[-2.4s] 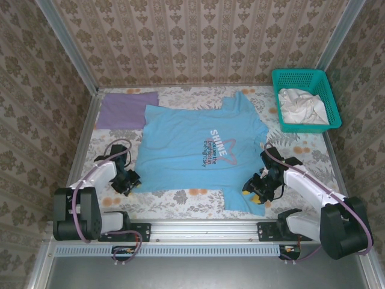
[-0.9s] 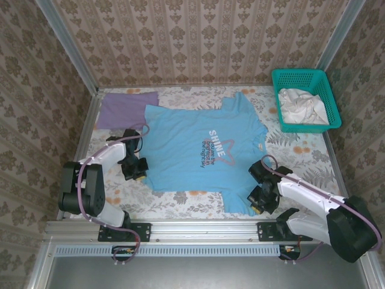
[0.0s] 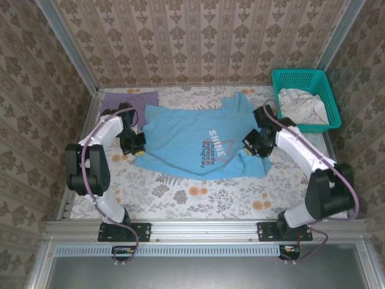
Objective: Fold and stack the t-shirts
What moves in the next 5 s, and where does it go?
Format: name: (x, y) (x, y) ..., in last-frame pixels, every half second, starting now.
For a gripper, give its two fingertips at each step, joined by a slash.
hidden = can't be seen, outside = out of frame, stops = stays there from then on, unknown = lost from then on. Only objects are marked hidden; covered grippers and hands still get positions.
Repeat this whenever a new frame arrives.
robot's left gripper: (142, 154)/(142, 154) (139, 151)/(139, 151) (128, 151)/(139, 145) (143, 161)/(154, 157) (144, 169)/(151, 167) (144, 169)/(147, 169) (138, 173)/(144, 171) (151, 152)/(162, 149) (160, 166)/(169, 165) (151, 171)/(161, 171) (151, 171)/(160, 171)
robot's right gripper: (247, 151)/(248, 151) (242, 134)/(243, 134) (244, 126)/(252, 133) (263, 160)/(270, 168) (264, 168)/(267, 172) (267, 166)/(267, 167) (267, 177)/(273, 183) (256, 156)/(262, 163) (238, 156)/(243, 160) (239, 160)/(240, 161) (237, 155)/(238, 155)

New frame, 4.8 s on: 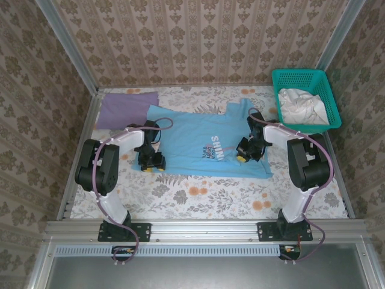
robot's right gripper: (239, 159)/(239, 159) (236, 153)/(240, 157) (236, 163)/(241, 166) (237, 165)/(240, 167) (235, 163)/(240, 166) (235, 162)/(240, 165) (235, 162)/(240, 166) (237, 164)/(238, 165) (237, 164)/(238, 164) (235, 152)/(235, 152) (234, 151)/(235, 152)

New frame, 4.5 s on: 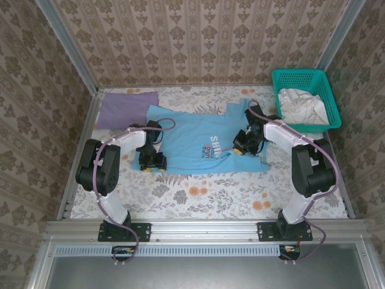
light blue t-shirt: (203, 141) (203, 141) (203, 141) (203, 141) (203, 141) (203, 141) (203, 141) (203, 143) (203, 143) (204, 146) (207, 154)
robot's left gripper: (151, 171)/(162, 171) (151, 171)/(162, 171) (151, 171)/(162, 171) (151, 171)/(162, 171) (151, 171)/(163, 171) (139, 164)/(151, 162) (131, 174)/(143, 169) (126, 173)/(137, 166) (147, 159)/(157, 156) (141, 170)/(151, 166) (146, 186)/(156, 180)
robot's right gripper: (235, 152)/(235, 152) (234, 151)/(235, 152) (233, 149)/(234, 150) (222, 138)/(228, 144) (246, 145)/(254, 154) (258, 160)/(265, 168) (265, 174)/(265, 175) (271, 183)/(274, 189) (251, 167)/(255, 171) (257, 172)/(262, 179) (258, 177)/(264, 184)

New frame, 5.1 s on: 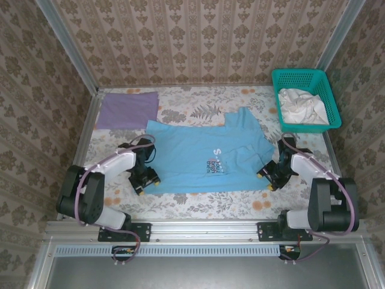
robot's left gripper: (144, 192)/(154, 185) (128, 139)/(139, 131) (136, 123)/(147, 118) (147, 120)/(156, 115) (149, 121)/(157, 117) (145, 122)/(155, 119) (149, 123)/(157, 121) (144, 123)/(157, 120) (147, 123)/(155, 121) (149, 123)/(153, 122) (151, 124)/(155, 123)
robot's right gripper: (260, 178)/(267, 186) (264, 146)/(274, 159) (248, 100)/(259, 107) (243, 94)/(252, 98) (239, 100)/(248, 104) (239, 104)/(248, 108) (240, 104)/(249, 108) (240, 104)/(250, 108) (245, 105)/(249, 107) (247, 106)/(249, 107) (248, 107)/(248, 107)

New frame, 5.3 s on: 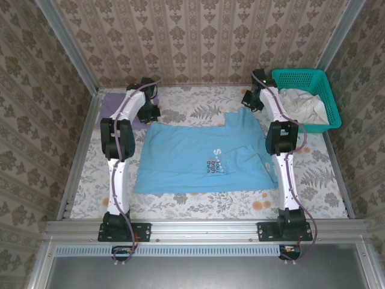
light blue t-shirt: (208, 155) (208, 155) (208, 154) (208, 157) (207, 162) (207, 163) (206, 165) (206, 166) (206, 166) (204, 165) (200, 164)
robot's left gripper: (151, 123)/(153, 123) (150, 121)/(153, 121) (151, 124)/(151, 124) (150, 123)/(150, 123) (146, 139)/(146, 139) (146, 143)/(146, 143) (142, 150)/(145, 150) (134, 144)/(147, 140) (145, 146)/(155, 143) (147, 144)/(147, 144) (135, 147)/(139, 145)
robot's right gripper: (248, 107)/(248, 107) (248, 108)/(248, 108) (252, 100)/(252, 101) (255, 116)/(256, 116) (260, 143)/(260, 143) (263, 145)/(263, 145) (264, 158)/(264, 159) (269, 155)/(278, 164) (255, 139)/(260, 142) (255, 144)/(260, 147) (250, 136)/(260, 142)

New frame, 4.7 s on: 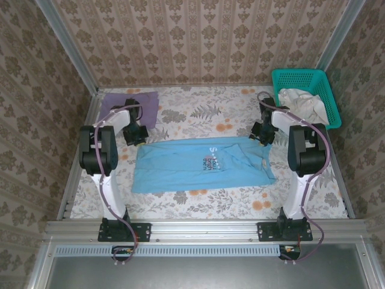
light blue t-shirt: (203, 164) (199, 164) (199, 164) (199, 164) (199, 164) (199, 164) (198, 165) (198, 165) (197, 165) (192, 164) (192, 164)
robot's left gripper: (141, 145)/(141, 145) (129, 144)/(139, 140) (153, 129)/(162, 127) (159, 145)/(167, 143) (158, 145)/(167, 143) (158, 145)/(167, 143) (158, 145)/(167, 143) (150, 140)/(159, 138) (139, 151)/(147, 149) (131, 153)/(141, 149) (128, 138)/(142, 133)
robot's right gripper: (254, 140)/(260, 143) (250, 133)/(261, 139) (230, 137)/(238, 140) (228, 142)/(233, 143) (229, 145)/(230, 145) (225, 161)/(225, 162) (217, 163)/(226, 167) (239, 138)/(243, 141) (247, 135)/(250, 137) (247, 128)/(255, 132) (232, 135)/(239, 138)

